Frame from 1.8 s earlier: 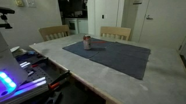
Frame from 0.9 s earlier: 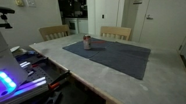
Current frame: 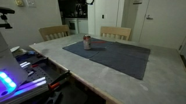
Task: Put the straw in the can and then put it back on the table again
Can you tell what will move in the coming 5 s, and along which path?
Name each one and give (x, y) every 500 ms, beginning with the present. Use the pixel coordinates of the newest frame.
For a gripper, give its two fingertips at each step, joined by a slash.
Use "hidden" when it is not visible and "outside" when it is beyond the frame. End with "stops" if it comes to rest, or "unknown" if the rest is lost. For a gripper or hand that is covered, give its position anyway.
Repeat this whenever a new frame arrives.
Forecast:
gripper: (84, 18)/(79, 17) (79, 25)/(77, 24) (80, 34)/(79, 31) (84, 36)/(83, 33) (84, 40)/(82, 37) (84, 40)/(82, 37) (86, 41)/(83, 38) (88, 44)/(87, 41) (89, 43)/(88, 40) (88, 43)/(88, 40) (87, 43)/(87, 42)

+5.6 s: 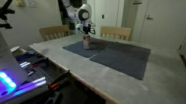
orange straw: (96, 42) (96, 42) (97, 39) (97, 32) (97, 28) (98, 24) (101, 22) (103, 21) (100, 20) (95, 17) (90, 14)
gripper: (87, 43)/(87, 43) (87, 43)/(86, 43) (88, 41)/(87, 41) (88, 31)/(88, 31) (88, 24)/(88, 24) (88, 24)/(88, 24) (92, 19)/(92, 19) (92, 18)/(92, 18) (93, 17)/(93, 17) (92, 11)/(93, 11) (86, 4)/(87, 4)

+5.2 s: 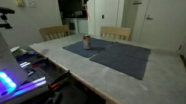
orange straw: (87, 13) (86, 13) (85, 12) (86, 17) (86, 20) (87, 21) (88, 22) (89, 24) (88, 25) (88, 27) (87, 28)
gripper: (85, 4)/(86, 4) (84, 2)/(85, 3) outside/(86, 0) (85, 5)/(86, 6) (86, 9)/(87, 9) (88, 9)/(89, 10) (90, 10)/(90, 10) (92, 11)/(93, 11) (91, 12)/(92, 13) (90, 13)/(91, 14) (88, 15)/(89, 15)

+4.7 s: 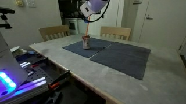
orange straw: (88, 27) (86, 29) (84, 30) (83, 32) (82, 33) stops
gripper: (89, 14)/(90, 14) (87, 16)/(88, 16) (84, 19)/(85, 19) (83, 19)/(85, 19) (80, 19)/(87, 20) (79, 18)/(89, 20) (81, 14)/(92, 15) (85, 6)/(95, 9) (81, 7)/(91, 12) (81, 12)/(91, 16) (82, 14)/(92, 17)

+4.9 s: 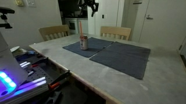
gripper: (82, 14)/(92, 17) (84, 15)/(94, 17) (82, 17)/(93, 19) (80, 20)/(90, 21) (76, 21)/(87, 22) (77, 23)/(87, 24) (80, 24)/(90, 25) (80, 25)/(90, 26) (79, 26)/(89, 27) (81, 27)/(86, 28) (82, 27)/(84, 27)

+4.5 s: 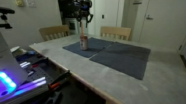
orange straw: (82, 34) (82, 34) (82, 34) (82, 33) (82, 32) (82, 29) (82, 26) (82, 22) (82, 19) (84, 15) (86, 16)
gripper: (81, 27)/(87, 28) (82, 27)/(84, 27) (82, 27)/(83, 28) (82, 27)/(83, 27) (82, 24)/(83, 24) (82, 21)/(84, 21) (82, 17)/(83, 17) (81, 14)/(82, 13) (81, 8)/(82, 8) (82, 4)/(83, 4) (85, 5)/(86, 5)

